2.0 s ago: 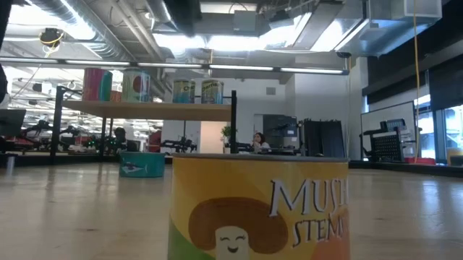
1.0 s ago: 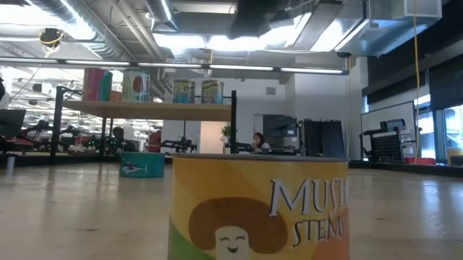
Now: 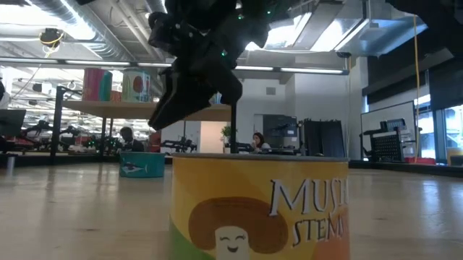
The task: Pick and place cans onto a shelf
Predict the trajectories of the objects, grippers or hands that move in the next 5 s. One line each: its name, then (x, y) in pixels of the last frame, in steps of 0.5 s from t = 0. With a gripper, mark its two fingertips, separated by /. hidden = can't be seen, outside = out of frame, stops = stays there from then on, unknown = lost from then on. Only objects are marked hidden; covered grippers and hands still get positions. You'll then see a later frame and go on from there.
teal tuna can: (142, 165) (142, 165) (141, 165) (146, 160) (157, 153) (162, 115) (174, 77) (188, 79) (184, 85) (179, 93) (175, 96)
robot's right gripper: (154, 126)/(151, 125) (155, 137)/(151, 135) (147, 157)/(143, 154) (148, 166)/(146, 162) (152, 162)/(152, 161) (157, 74)/(157, 74) (165, 55)/(165, 55) (184, 74)/(185, 74) (179, 76)/(179, 76) (172, 87)/(173, 87) (170, 92)/(170, 93)

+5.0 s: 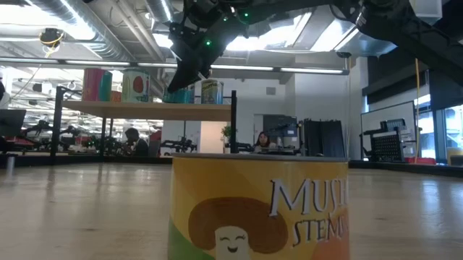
robot's left gripper: outside outside outside outside outside outside (175, 44)/(173, 31) (209, 125)/(208, 114) (229, 130)/(230, 120) (226, 131)/(229, 121) (225, 130)/(225, 121)
robot's right gripper: (170, 92)/(170, 93) (171, 94)/(173, 94) (167, 77)/(170, 77) outside outside outside stops

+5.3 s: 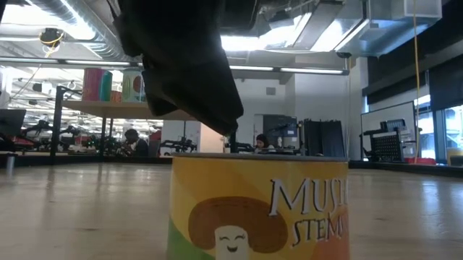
yellow mushroom can: (260, 214) (256, 149) (224, 155) (219, 211) (209, 208) (213, 183) (214, 85) (211, 20) (211, 38) (209, 72) (210, 85)
robot's left gripper: (230, 132)/(232, 122) (225, 153)/(227, 143) (229, 156)/(231, 147) (222, 150)/(222, 142) (219, 189)/(218, 185) (225, 183)/(225, 183) (219, 94)/(219, 94) (226, 25)/(226, 25) (207, 36)/(207, 36) (210, 73)/(210, 73) (211, 91)/(211, 91)

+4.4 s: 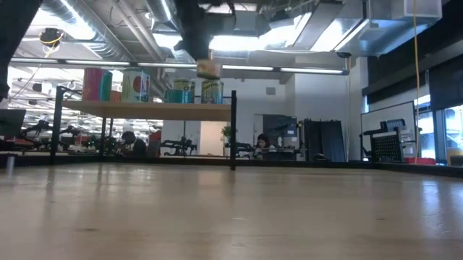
yellow mushroom can: (209, 69) (209, 82) (210, 95) (209, 96) stops
robot's left gripper: (207, 67)/(207, 67) (213, 89)/(213, 89) (208, 93)/(208, 93) (206, 99)/(207, 98) (206, 81)/(207, 81) outside outside outside outside outside outside
robot's right gripper: outside outside outside outside outside outside outside outside outside outside (369, 2)/(369, 2)

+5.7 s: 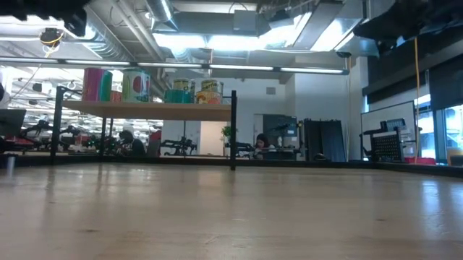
robot's left gripper: outside (115, 42)/(115, 42) (120, 56)/(120, 56) (116, 51)/(116, 51) (113, 48)/(113, 48) (111, 55)/(111, 55) (118, 61)/(118, 61) stops
robot's right gripper: (354, 32)/(354, 32) (346, 53)/(346, 54) (347, 74)/(347, 75) (348, 74)/(348, 74) (352, 87)/(351, 87) (353, 94)/(353, 94) stops

